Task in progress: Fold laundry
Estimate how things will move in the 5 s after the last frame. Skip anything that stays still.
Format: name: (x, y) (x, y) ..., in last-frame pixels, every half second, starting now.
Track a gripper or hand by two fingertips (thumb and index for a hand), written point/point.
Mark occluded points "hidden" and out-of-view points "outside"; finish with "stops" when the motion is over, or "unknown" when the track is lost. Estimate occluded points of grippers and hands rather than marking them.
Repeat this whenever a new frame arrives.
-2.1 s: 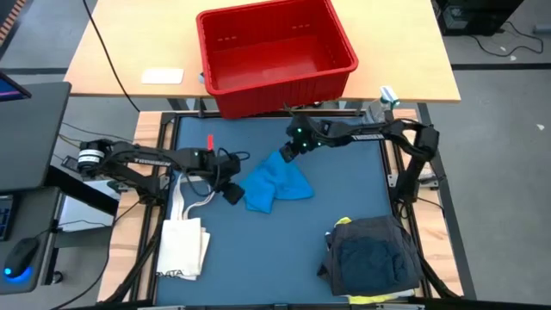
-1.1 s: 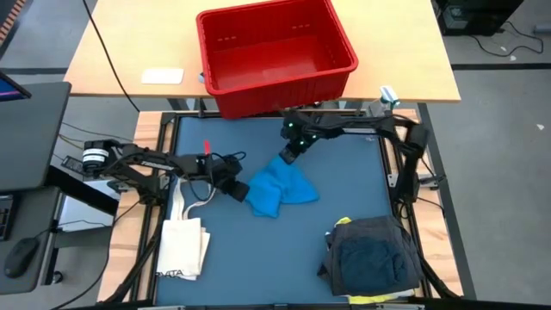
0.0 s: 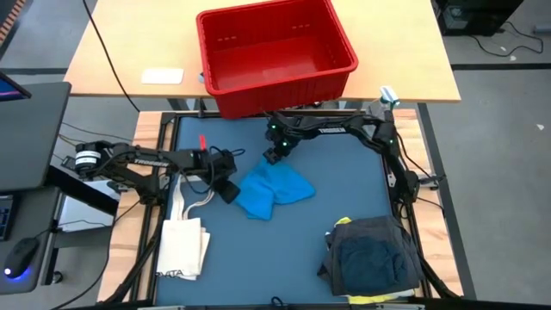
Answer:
bright blue cloth: (274, 187) (275, 163) (276, 148) (278, 163) (280, 179) (288, 187) (285, 168) (283, 150) (278, 159) (273, 169) (264, 198)
robot's left gripper: (233, 194)/(233, 194) (237, 186)/(237, 186) (264, 145)/(264, 145) (279, 162)/(279, 162) (285, 165)/(285, 165) (284, 163)/(284, 163) (254, 145)/(257, 148) (270, 123)/(278, 141) (271, 108)/(273, 112) (268, 160)/(268, 162) (259, 211)/(260, 213)
robot's right gripper: (267, 165)/(271, 162) (280, 147)/(280, 147) (288, 135)/(288, 135) (282, 173)/(284, 168) (278, 169)/(285, 160) (279, 165)/(280, 164) (292, 142)/(293, 141) (289, 129)/(290, 128) (290, 112)/(291, 111) (281, 166)/(282, 165) (276, 218)/(276, 217)

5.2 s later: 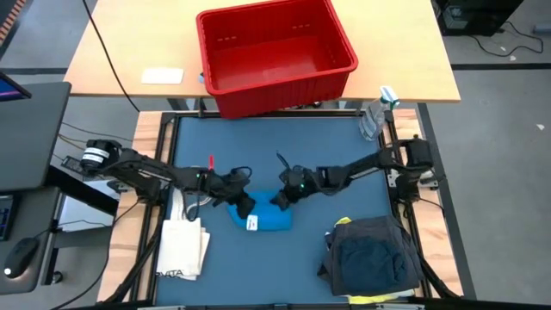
bright blue cloth: (261, 210) (258, 208) (257, 206) (265, 206) (282, 204) (283, 173) (269, 97) (258, 53) (254, 61) (242, 76) (230, 84)
red plastic bin: (276, 55) (276, 55) (276, 55) (276, 55) (276, 55) (276, 55) (276, 55) (276, 55) (276, 55) (272, 58) (266, 61)
hand on the left: outside outside outside outside outside outside outside outside (223, 242)/(214, 231) (217, 244)/(207, 232) (217, 258)/(205, 245)
robot's left gripper: (253, 202)/(254, 203) (248, 191)/(253, 195) (233, 197)/(245, 202) (242, 204)/(259, 206) (268, 205)/(272, 205) (276, 173)/(276, 173) (257, 100)/(257, 100) (247, 43)/(247, 43) (253, 59)/(253, 59) (238, 65)/(242, 63) (243, 53)/(249, 55)
robot's right gripper: (274, 205)/(275, 204) (275, 190)/(280, 187) (290, 195)/(296, 191) (295, 205)/(300, 200) (298, 208)/(304, 203) (299, 208)/(304, 202) (296, 188)/(302, 184) (293, 156)/(300, 155) (299, 141)/(305, 142) stops

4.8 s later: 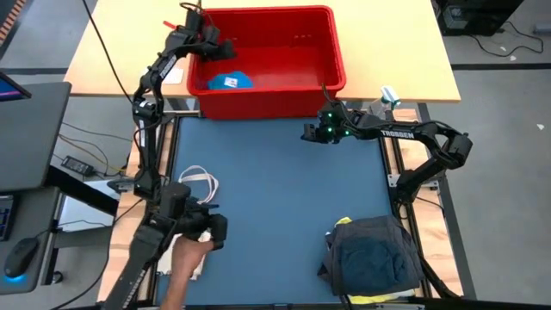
folded navy garment: (373, 263) (373, 263) (374, 265) (377, 268) (380, 271) (377, 271) (353, 253) (317, 220) (300, 204) (297, 203) (295, 201)
folded dark grey garment: (370, 256) (370, 256) (370, 256) (371, 256) (371, 256) (366, 255) (345, 240) (314, 213) (300, 201) stops
folded white cloth: (368, 262) (368, 262) (368, 262) (368, 262) (368, 262) hidden hidden (300, 208) stops
folded yellow cloth: (369, 261) (369, 261) (369, 261) (369, 261) (369, 261) (368, 260) (350, 245) (320, 219) (307, 208) stops
hand on the left: (213, 245)/(201, 232) (224, 278)/(211, 264) (231, 298)/(217, 284) outside outside outside outside outside outside outside outside
robot's left gripper: (232, 58)/(239, 57) (257, 49)/(261, 53) (278, 64)/(281, 71) (315, 159)/(318, 168) (308, 205)/(311, 214) (293, 212)/(298, 220) (282, 194)/(287, 203) (267, 190)/(273, 198) (231, 155)/(243, 164) (254, 178)/(264, 187) (262, 188)/(269, 192)
robot's right gripper: (300, 138)/(307, 140) (297, 135)/(302, 136) (328, 166)/(333, 165) (367, 220)/(370, 216) (389, 272)/(390, 264) (377, 271)/(381, 262) (358, 258)/(362, 251) (320, 222)/(324, 215) (307, 198)/(312, 191) (324, 193)/(335, 187) (335, 212)/(349, 209)

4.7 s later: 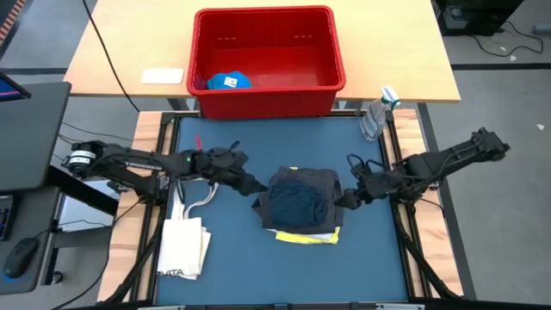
folded navy garment: (297, 203) (294, 199) (291, 195) (291, 191) (294, 187) (295, 180) (297, 176) (301, 144) (297, 129) (293, 115) (289, 100)
folded dark grey garment: (300, 201) (297, 198) (294, 195) (292, 193) (293, 191) (294, 185) (295, 181) (296, 153) (294, 142) (291, 130) (288, 118)
folded white cloth: (300, 208) (298, 205) (295, 202) stops
robot's left gripper: (260, 183)/(268, 189) (269, 192)/(275, 196) (275, 196)/(280, 199) (286, 196)/(289, 198) (291, 193)/(292, 193) (289, 180)/(290, 180) (294, 180)/(295, 180) (293, 145)/(294, 145) (272, 84)/(273, 84) (260, 66)/(260, 66) (278, 99)/(279, 100)
robot's right gripper: (334, 203)/(346, 197) (327, 215)/(337, 217) (317, 199)/(326, 204) (305, 201)/(314, 204) (307, 201)/(310, 202) (310, 193)/(310, 194) (312, 194)/(312, 195) (313, 161)/(313, 163) (301, 94)/(301, 96) (294, 76)/(296, 77) (316, 108)/(319, 108)

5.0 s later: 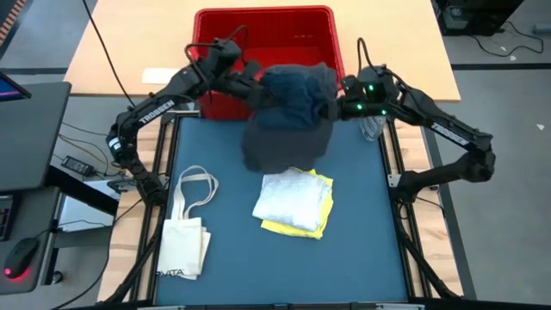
folded navy garment: (289, 100) (289, 131) (289, 162) (289, 187) (291, 189) (294, 190) (294, 191) (292, 189) (289, 185) (287, 182) (289, 167)
folded dark grey garment: (288, 118) (289, 144) (289, 170) (289, 191) (290, 192) (291, 193) (291, 192) (289, 190) (286, 187) (285, 185) (286, 172)
folded white cloth: (291, 200) (291, 200) (291, 200) (291, 200) (291, 200) (291, 200) (291, 199) (289, 196) (286, 193) (284, 192) (285, 180)
folded yellow cloth: (298, 203) (297, 203) (296, 202) (295, 201) (295, 201) (295, 201) (295, 199) (294, 196) (290, 195) (287, 195) (286, 185)
robot's left gripper: (278, 99)/(279, 100) (287, 163)/(289, 165) (277, 202)/(280, 204) (267, 184)/(276, 189) (246, 181)/(258, 190) (250, 192)/(258, 194) (257, 194)/(265, 195) (267, 195)/(274, 197) (270, 191)/(277, 193) (276, 191)/(281, 193) (279, 181)/(280, 182)
robot's right gripper: (316, 108)/(319, 108) (324, 165)/(327, 164) (313, 206)/(315, 206) (312, 198)/(322, 198) (329, 205)/(342, 205) (331, 213)/(342, 216) (331, 204)/(340, 210) (321, 197)/(331, 202) (305, 196)/(314, 200) (296, 195)/(303, 197) (294, 187)/(297, 189)

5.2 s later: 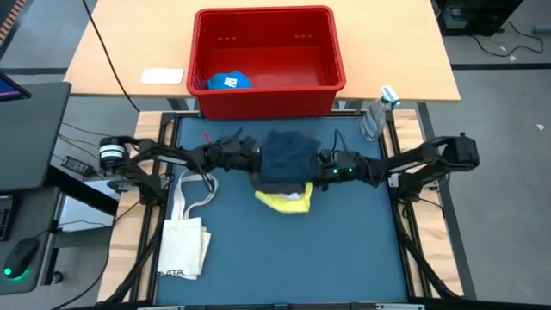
bright blue cloth: (229, 84) (229, 84) (229, 84) (229, 84) (229, 84) (229, 84) (229, 84) (229, 84) hidden (245, 58) (245, 58)
red plastic bin: (266, 61) (266, 61) (266, 61) (266, 61) (266, 61) (266, 61) (266, 61) (266, 61) (267, 59) (280, 40) (280, 40)
folded navy garment: (289, 158) (295, 116) (285, 40) (264, 9) (257, 30) (271, 50) (270, 63) (265, 66) (269, 63) (278, 46) (278, 46)
folded dark grey garment: (286, 164) (288, 121) (277, 43) (261, 15) (257, 51) (267, 65) (272, 73) (272, 74) (274, 71) (285, 53) (285, 53)
folded white cloth: (285, 172) (286, 134) (276, 63) (264, 24) (262, 64) hidden (288, 75) (288, 75) hidden hidden hidden
folded yellow cloth: (285, 179) (286, 144) (279, 75) (269, 40) (279, 69) (299, 73) (308, 75) (308, 76) hidden hidden hidden
hand on the left: outside outside outside (223, 263)/(213, 247) (228, 241)/(215, 230) (226, 250)/(213, 236) (208, 268)/(196, 255) outside outside (228, 299)/(218, 290) outside
hand on the right: outside outside outside (300, 255)/(313, 244) (301, 232)/(317, 225) (322, 247)/(341, 238) (337, 280)/(357, 267) outside outside (351, 283)/(362, 274) outside
robot's left gripper: (278, 169)/(279, 169) (283, 130)/(284, 131) (269, 55)/(270, 55) (251, 11)/(253, 10) (247, 56)/(252, 54) (247, 59)/(254, 59) (236, 46)/(244, 50) (246, 76)/(246, 84) (250, 109)/(251, 109) (258, 85)/(258, 85) (266, 94)/(266, 94)
robot's right gripper: (294, 175)/(296, 178) (294, 137)/(295, 140) (286, 64)/(286, 68) (275, 17)/(276, 21) (278, 44)/(284, 57) (289, 49)/(297, 60) (304, 41)/(315, 47) (295, 102)/(300, 95) (298, 104)/(303, 98) (315, 77)/(319, 75) (305, 87)/(307, 86)

